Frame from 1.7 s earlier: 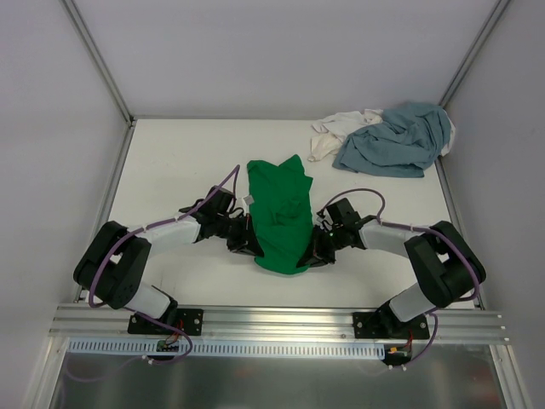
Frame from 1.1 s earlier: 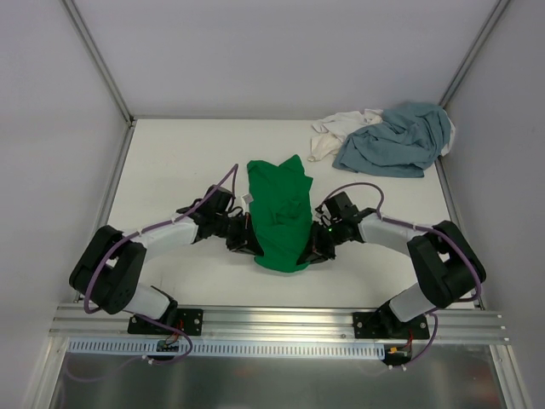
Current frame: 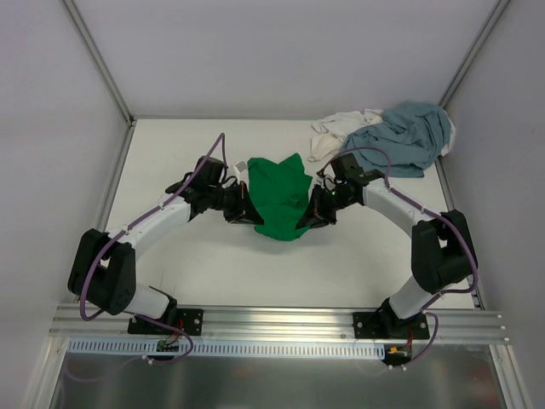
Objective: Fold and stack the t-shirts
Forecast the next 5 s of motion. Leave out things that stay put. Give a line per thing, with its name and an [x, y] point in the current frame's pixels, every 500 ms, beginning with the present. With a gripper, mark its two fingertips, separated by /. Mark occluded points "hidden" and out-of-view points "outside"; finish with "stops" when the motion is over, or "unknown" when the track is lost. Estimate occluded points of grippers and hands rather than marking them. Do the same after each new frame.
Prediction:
green t-shirt: [279, 197] [279, 196] [279, 196] [279, 195] [279, 191] [278, 188] stops
robot's left gripper: [262, 221]/[263, 221] [261, 220]/[262, 220] [260, 220]/[260, 219] [260, 217]/[261, 217] [262, 210]/[262, 210] [254, 180]/[262, 177] [241, 169]/[262, 161] [242, 187]/[262, 180] [239, 190]/[260, 183] [235, 194]/[257, 187] [231, 203]/[253, 196]
robot's right gripper: [298, 228]/[298, 228] [299, 227]/[299, 228] [300, 224]/[301, 224] [299, 218]/[299, 218] [296, 213]/[296, 214] [283, 175]/[294, 182] [295, 157]/[312, 171] [285, 173]/[304, 184] [261, 183]/[280, 193] [252, 163]/[269, 175] [258, 160]/[273, 174]

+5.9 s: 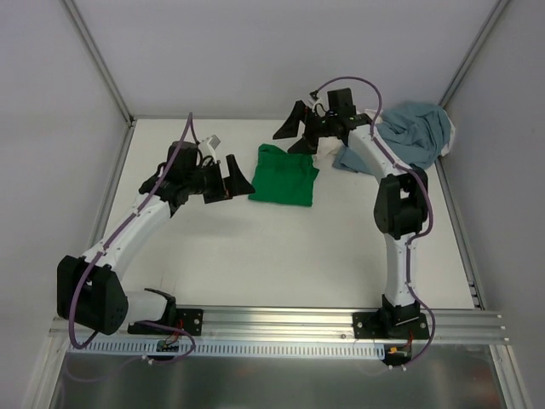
green t-shirt: [284, 176] [284, 176] [284, 176] [284, 176] [284, 176] [284, 176] [300, 182] [299, 182] [267, 180] [232, 178] [210, 174]
robot's left gripper: [233, 195]/[254, 190] [237, 197]/[259, 190] [242, 194]/[262, 188] [239, 178]/[258, 170] [245, 172]/[260, 161] [261, 171]/[273, 160] [281, 181]/[289, 173] [281, 182]/[281, 181] [236, 179]/[237, 179] [211, 170]/[212, 170] [185, 173]/[186, 173]
robot's right gripper: [274, 139]/[288, 151] [283, 182]/[301, 193] [307, 191]/[326, 201] [317, 194]/[337, 204] [319, 196]/[341, 207] [320, 190]/[341, 202] [320, 189]/[341, 200] [320, 188]/[342, 200] [318, 184]/[339, 196] [317, 188]/[337, 200] [320, 191]/[340, 203]

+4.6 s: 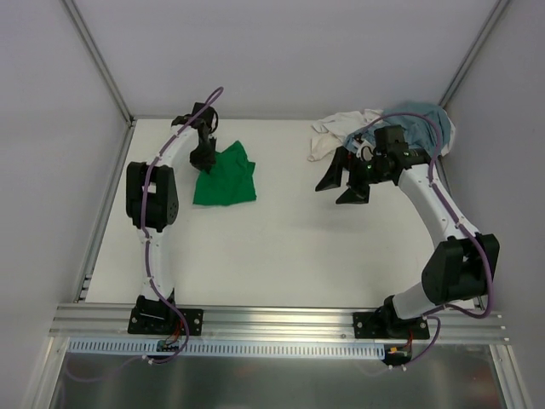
green t-shirt: [226, 177] [207, 173] [194, 166] [179, 154] [168, 142] [164, 138] stops
robot's left gripper: [205, 172]/[206, 172] [181, 171]/[182, 171] [173, 162]/[174, 163] [158, 147]/[159, 148] [149, 134]/[150, 134] [122, 128]/[148, 134] [141, 140]/[168, 139] [200, 117]/[225, 116] [187, 140]/[216, 140] [184, 143]/[215, 145] [179, 144]/[211, 147]
robot's right gripper: [317, 189]/[337, 201] [320, 195]/[340, 207] [322, 205]/[343, 219] [322, 210]/[343, 224] [324, 203]/[346, 217] [320, 205]/[345, 217] [316, 200]/[340, 212] [317, 172]/[344, 176] [325, 168]/[353, 169] [328, 166]/[357, 165] [331, 166]/[361, 165]

